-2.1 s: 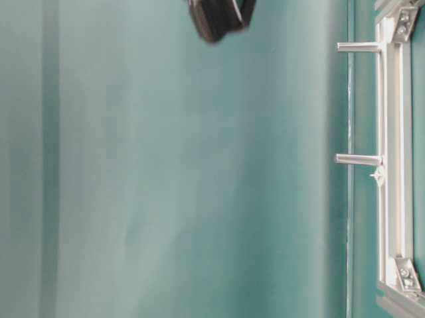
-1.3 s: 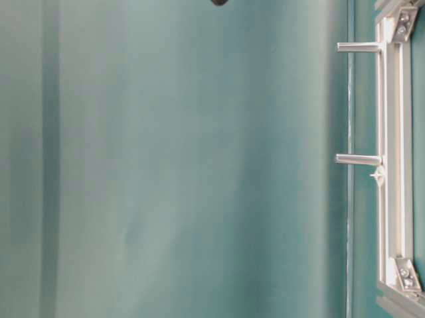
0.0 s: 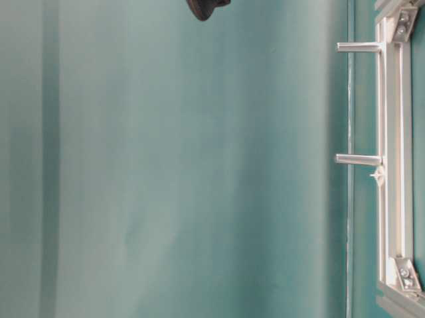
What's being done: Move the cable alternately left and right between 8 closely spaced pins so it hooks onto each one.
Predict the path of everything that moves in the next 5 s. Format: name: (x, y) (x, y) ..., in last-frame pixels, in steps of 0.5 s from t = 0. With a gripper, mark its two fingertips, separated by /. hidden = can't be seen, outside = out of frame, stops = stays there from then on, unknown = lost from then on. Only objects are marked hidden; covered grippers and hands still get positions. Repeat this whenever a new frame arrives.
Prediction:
robot's right gripper: outside outside (411, 8)/outside (414, 65)/(416, 47) (407, 110)/(410, 91) outside outside outside outside outside outside

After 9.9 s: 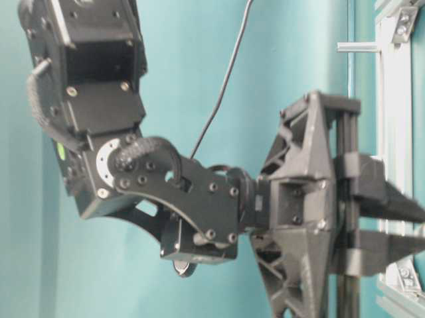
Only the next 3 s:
robot's right gripper: (410, 247)/(412, 225) (401, 274)/(405, 253) outside/(413, 308) outside outside outside outside

